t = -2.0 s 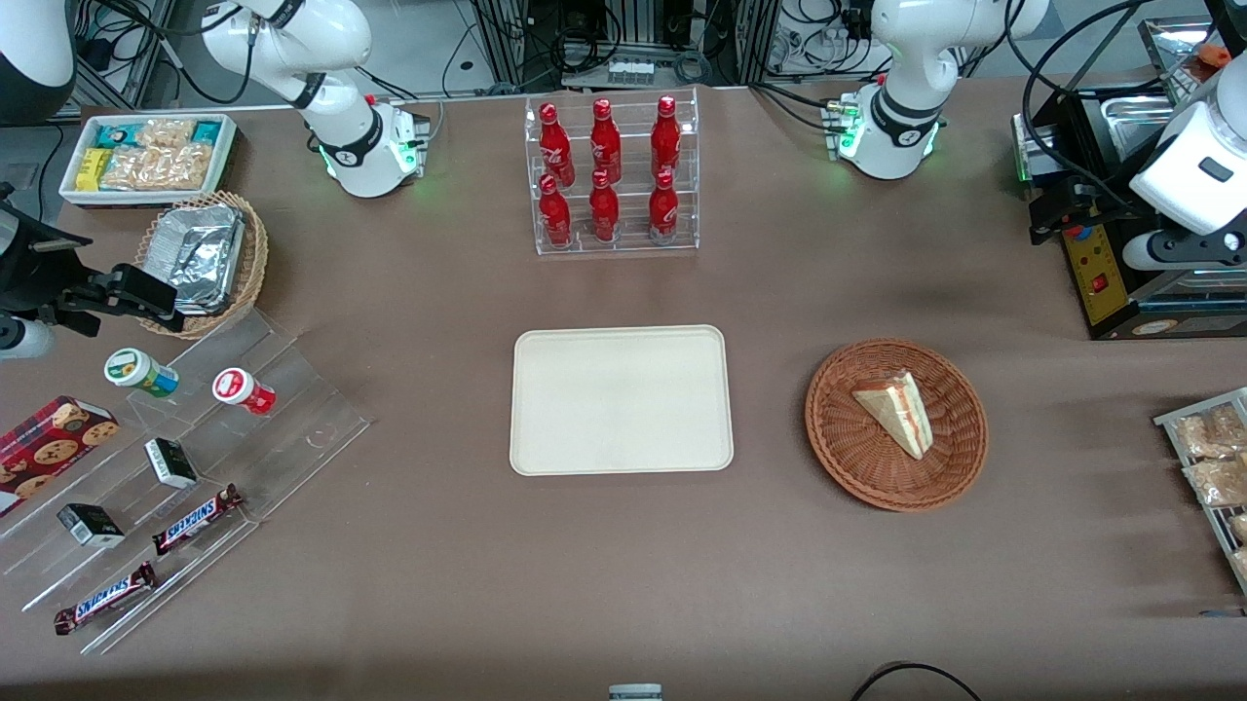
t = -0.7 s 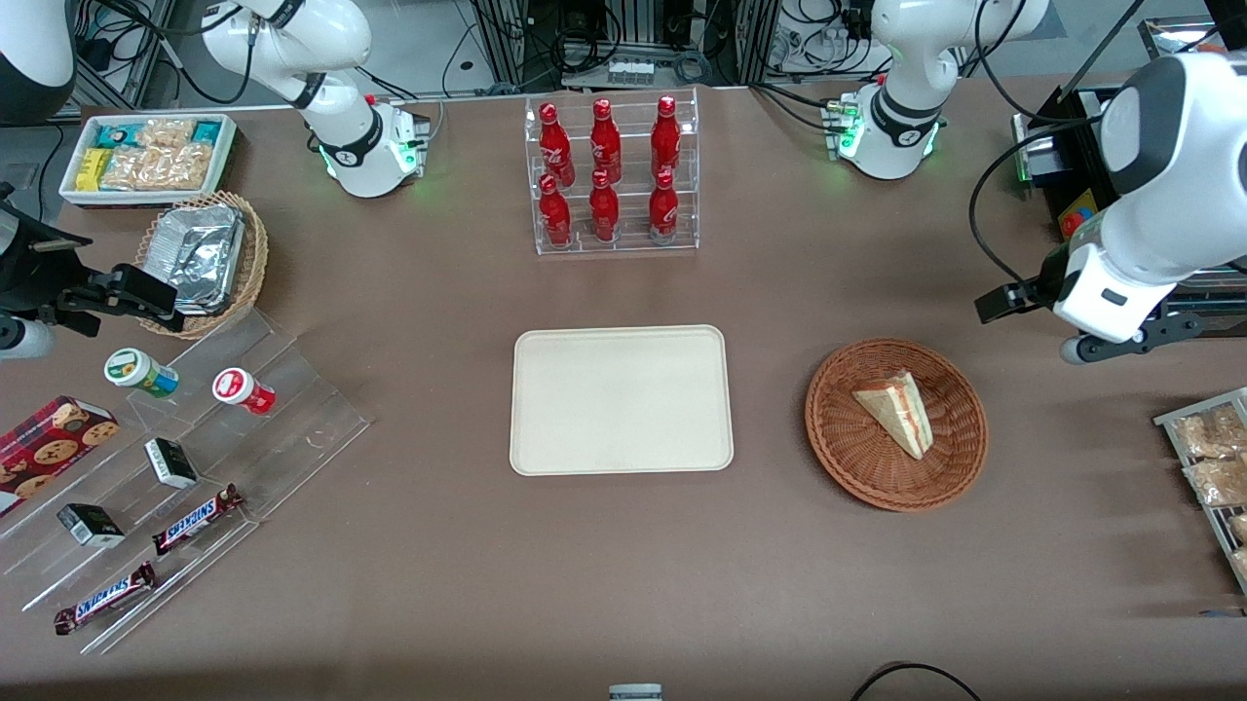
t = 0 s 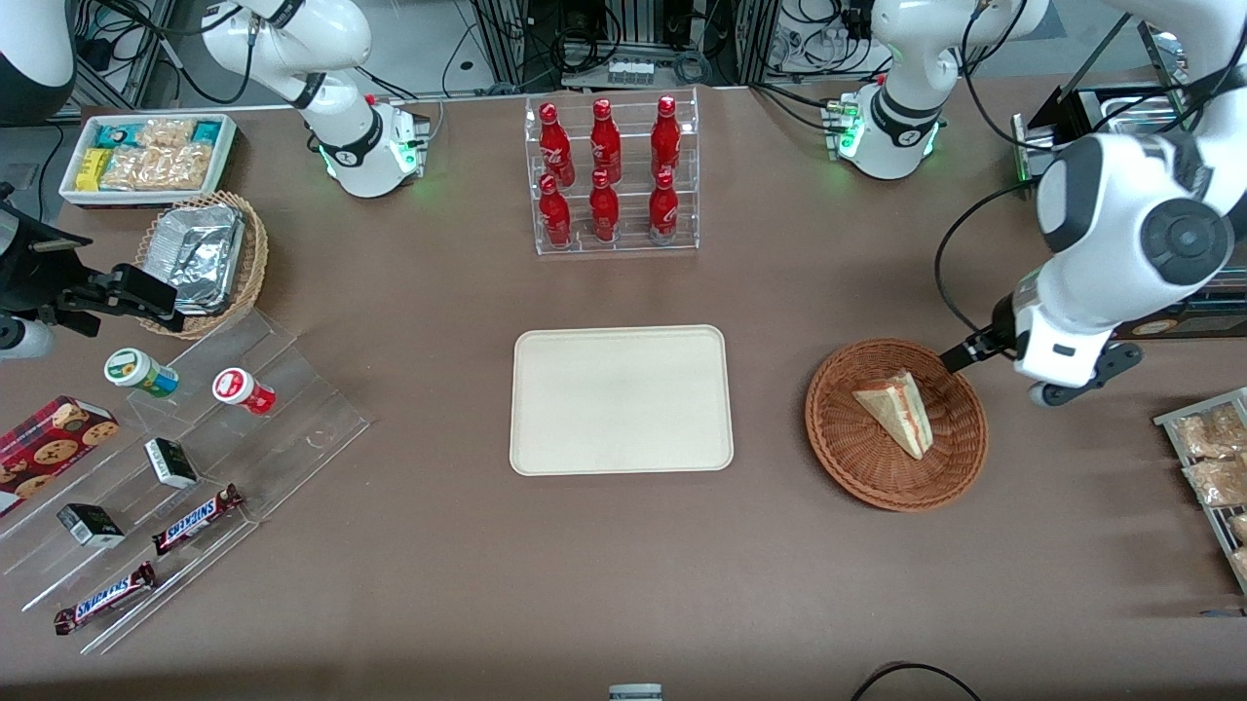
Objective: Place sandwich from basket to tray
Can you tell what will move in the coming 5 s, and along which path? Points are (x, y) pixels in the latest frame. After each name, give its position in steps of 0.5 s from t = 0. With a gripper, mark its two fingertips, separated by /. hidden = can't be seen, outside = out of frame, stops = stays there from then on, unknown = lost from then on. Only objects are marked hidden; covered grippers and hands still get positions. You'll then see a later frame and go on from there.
triangular sandwich: (896, 411) (896, 411) (896, 411) (896, 411) (896, 411) (896, 411) (896, 411) (904, 407) (905, 395) (858, 390) (806, 381)
gripper: (949, 363)/(1002, 333) (908, 379)/(958, 350) (895, 399)/(944, 373) (885, 400)/(932, 374) (876, 402)/(922, 376) (876, 408)/(920, 383) (884, 404)/(906, 391) (896, 396)/(908, 389) (920, 373)/(929, 370) (869, 363)/(879, 363) (803, 344)/(812, 345)

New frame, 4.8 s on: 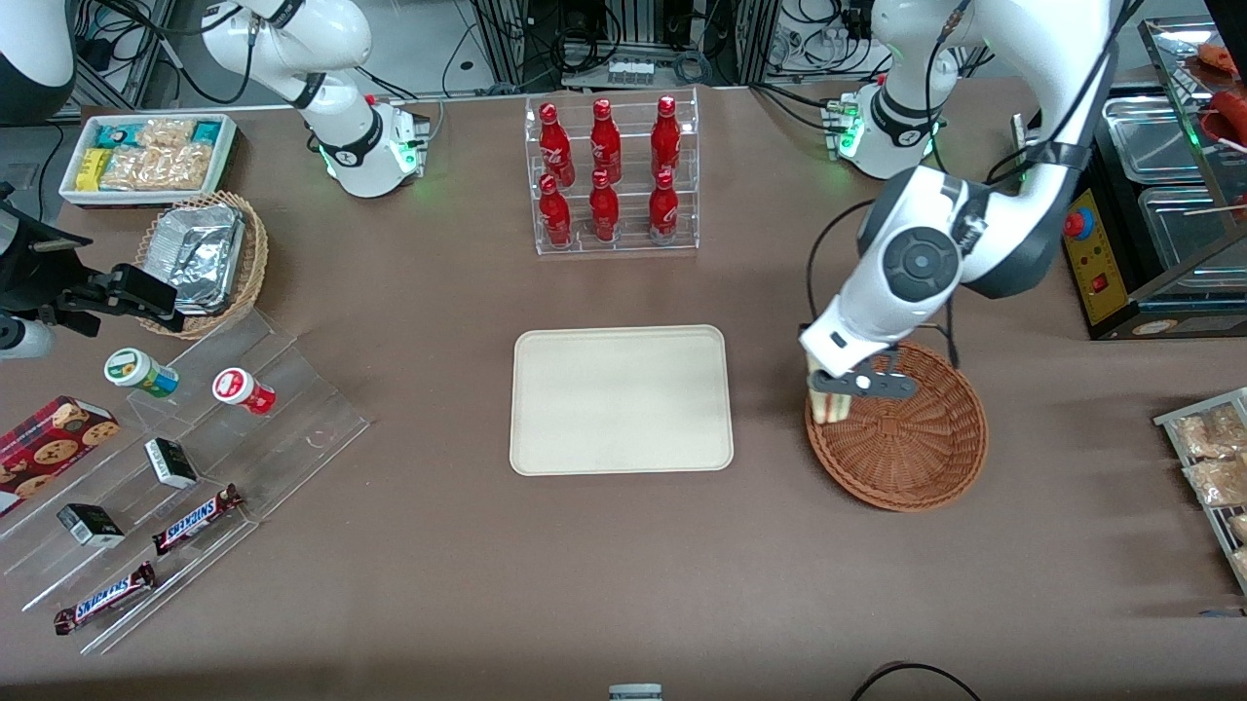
triangular sandwich: (830, 388) (772, 371) (708, 372) (676, 395) (667, 400) stops
gripper: (828, 352)/(838, 353) (772, 337)/(782, 339) (709, 338)/(719, 340) (681, 371)/(690, 373) (670, 386)/(679, 388) (660, 384)/(669, 385) (661, 384)/(670, 385) (648, 384)/(684, 388) (642, 402)/(696, 400) (649, 403)/(705, 403) (698, 423)/(758, 416)

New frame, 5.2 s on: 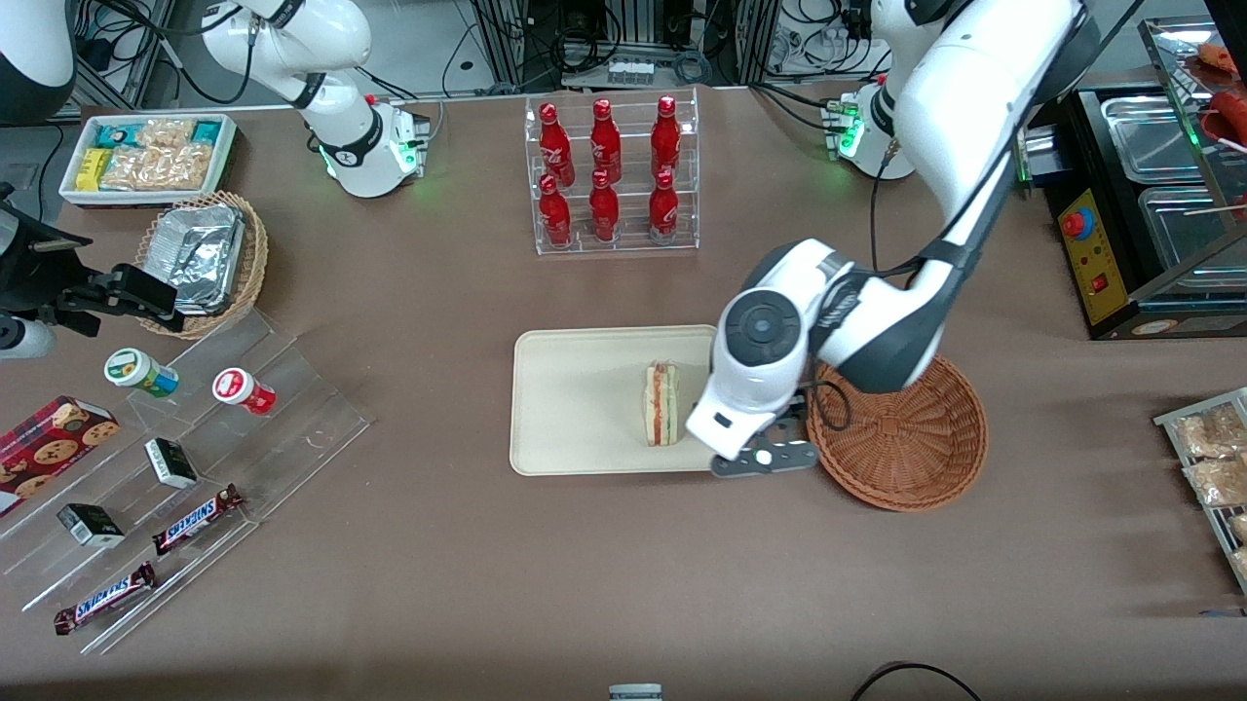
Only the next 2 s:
gripper: (720, 433)/(780, 424) (786, 451)/(851, 434) (861, 451)/(929, 427) (919, 423)/(993, 401) (991, 339)/(1074, 325)

